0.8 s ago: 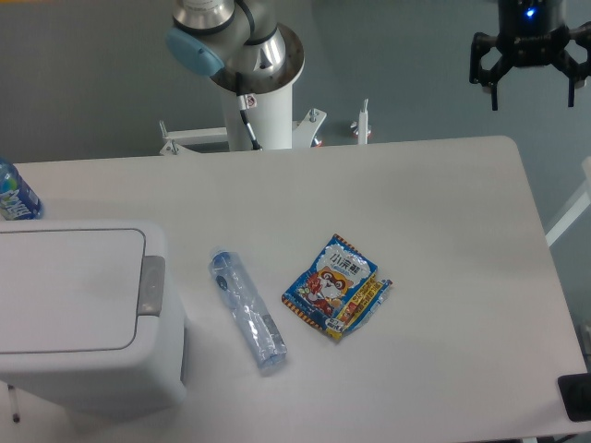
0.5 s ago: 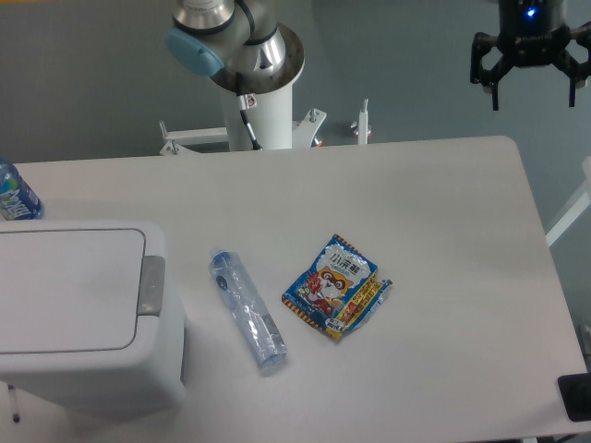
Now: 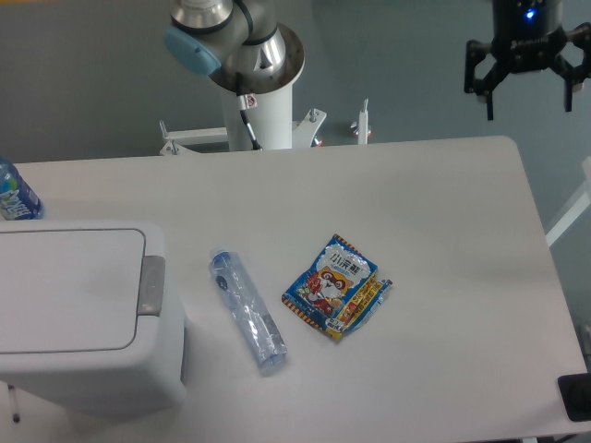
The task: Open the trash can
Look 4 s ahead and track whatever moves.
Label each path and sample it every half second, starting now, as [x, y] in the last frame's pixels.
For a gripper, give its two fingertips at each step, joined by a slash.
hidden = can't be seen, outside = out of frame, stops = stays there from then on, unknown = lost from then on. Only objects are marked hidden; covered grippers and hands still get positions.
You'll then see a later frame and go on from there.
gripper: [570, 106]/[497, 115] [512, 156]/[439, 172] [396, 215]/[329, 232] [294, 262]/[224, 267] [250, 274]/[180, 277] [235, 280]/[165, 282] [228, 287]/[159, 289] stops

